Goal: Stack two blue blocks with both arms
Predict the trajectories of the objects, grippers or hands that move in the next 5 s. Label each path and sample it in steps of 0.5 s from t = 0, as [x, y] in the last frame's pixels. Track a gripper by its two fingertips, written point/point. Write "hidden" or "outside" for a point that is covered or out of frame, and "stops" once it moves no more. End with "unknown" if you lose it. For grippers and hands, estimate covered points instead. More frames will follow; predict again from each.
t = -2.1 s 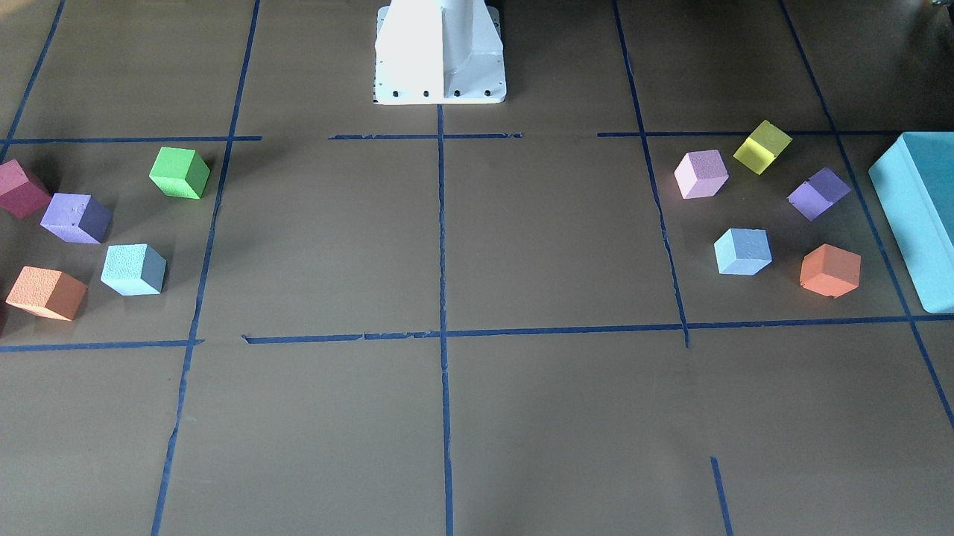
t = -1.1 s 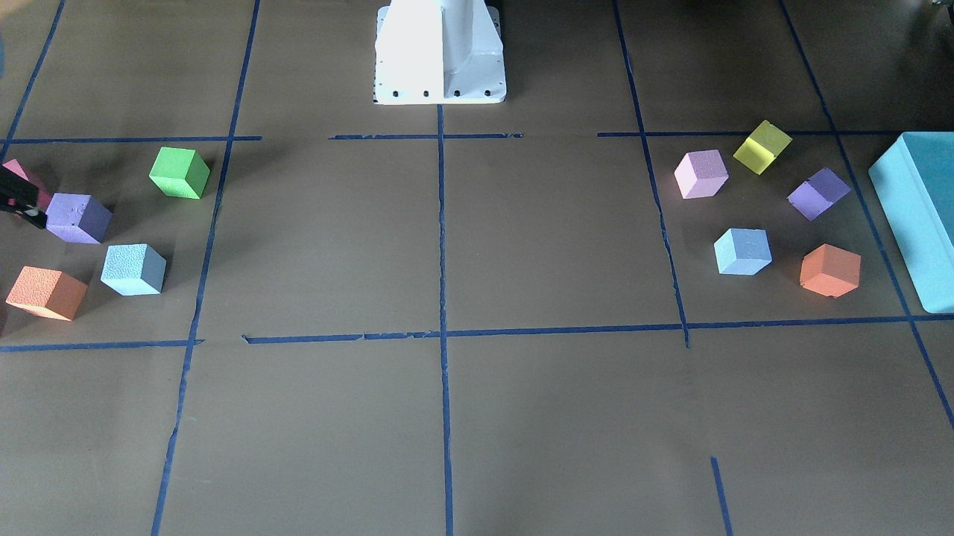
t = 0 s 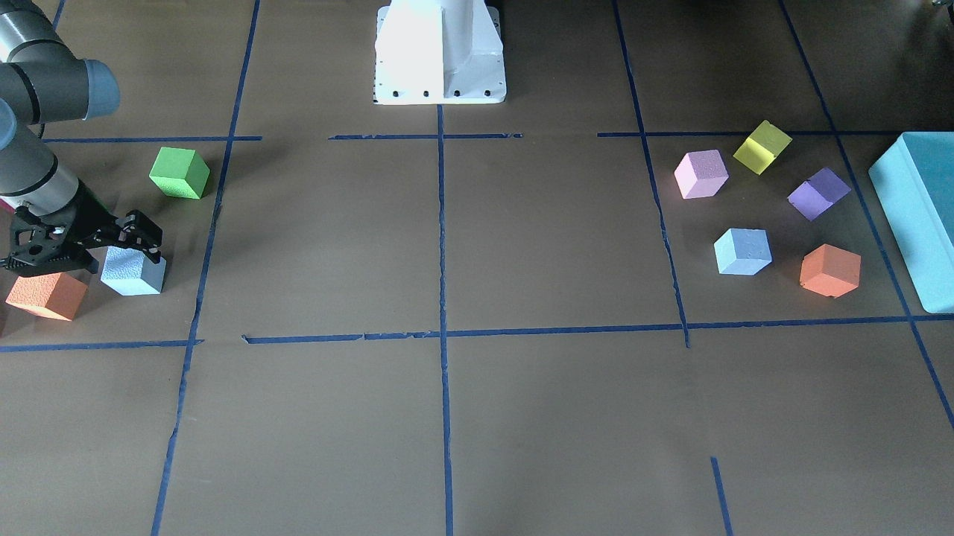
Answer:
light blue textured block: [134, 270] [134, 270] [213, 270] [301, 271] [401, 265] [444, 262] stops
robot's left gripper: outside outside outside outside outside outside outside outside [926, 194]/[871, 178] [834, 210]/[782, 206] [787, 219]/[736, 217]
robot's right gripper: [157, 261]/[99, 270] [163, 265]/[108, 273] [173, 269]/[137, 275] [318, 270]/[283, 273] [447, 265]/[414, 265] [465, 261]/[429, 261] [474, 266]/[418, 268] [346, 299]/[282, 310] [61, 243]/outside outside outside

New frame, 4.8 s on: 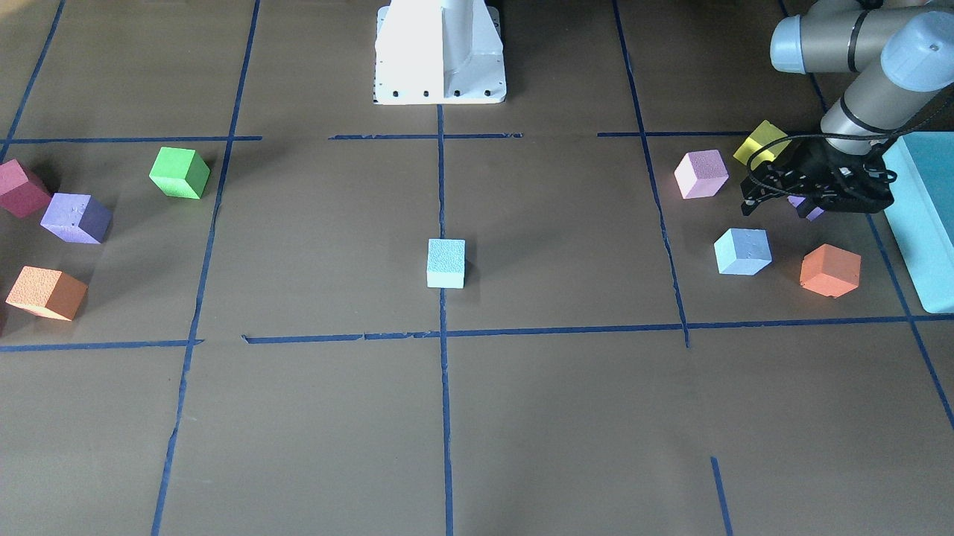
light blue smooth block: [742, 252] [742, 252] [742, 252] [742, 252] [742, 252] [742, 252] [724, 250] [707, 248] [690, 246] hidden hidden
robot's left gripper: [797, 215]/[745, 213] [771, 237]/[720, 235] [758, 247]/[708, 243] [759, 236]/[708, 230] [772, 241]/[720, 237] [773, 249]/[722, 247] [766, 260]/[718, 257] [755, 262]/[721, 260] [710, 252]/[674, 250] [550, 245]/[512, 245] [479, 255]/[443, 254]

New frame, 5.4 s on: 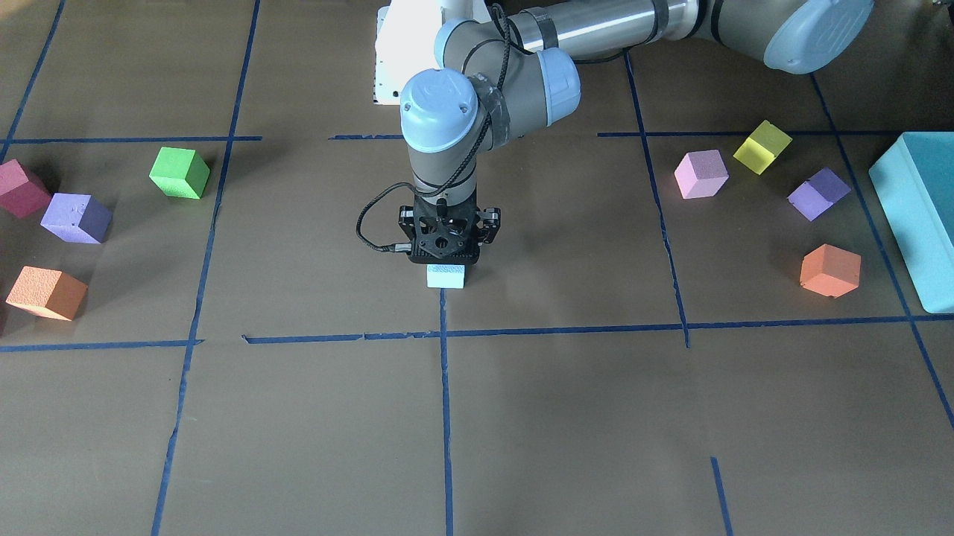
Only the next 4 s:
robot's left gripper: [469, 250]/[434, 249] [463, 250]/[425, 250] [475, 250]/[417, 249] [607, 234]/[544, 225] [878, 232]/[811, 216] outside/[929, 170] outside/[936, 152] outside/[942, 145] outside/[941, 144]

